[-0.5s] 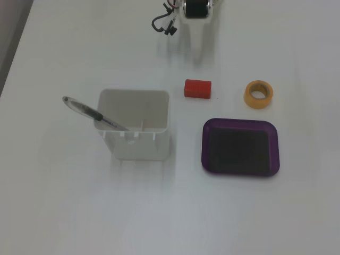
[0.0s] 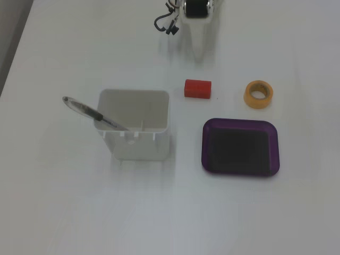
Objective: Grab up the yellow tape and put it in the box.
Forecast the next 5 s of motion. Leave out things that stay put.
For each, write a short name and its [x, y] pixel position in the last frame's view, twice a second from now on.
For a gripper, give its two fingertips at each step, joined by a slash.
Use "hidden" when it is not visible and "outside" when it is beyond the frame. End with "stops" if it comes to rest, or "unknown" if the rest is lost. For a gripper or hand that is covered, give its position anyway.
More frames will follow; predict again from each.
yellow tape roll: [259, 95] [259, 95] [259, 95] [259, 95] [259, 95] [259, 95] [259, 95] [259, 93] [258, 89] [269, 87] [253, 111]
gripper: [200, 53]/[200, 53] [200, 53]/[200, 53] [201, 50]/[201, 50] [191, 51]/[191, 51] [204, 49]/[206, 54] [243, 55]/[252, 64] [245, 70]/[254, 79] [245, 78]/[253, 87] [250, 81]/[250, 81] [268, 78]/[268, 78] [251, 106]/[251, 106]

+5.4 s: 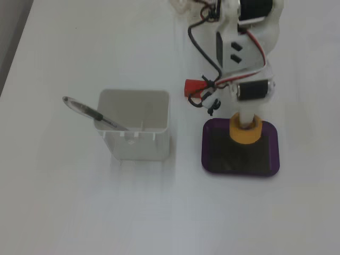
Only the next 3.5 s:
yellow tape roll: [245, 128] [262, 136] [261, 156] [258, 156] stops
gripper: [244, 121]/[245, 121] [260, 127]/[260, 127] [262, 127]/[264, 131] [258, 105]/[260, 109] [254, 20]/[256, 22] [210, 27]/[211, 29] [200, 49]/[201, 51] [199, 55]/[199, 55]

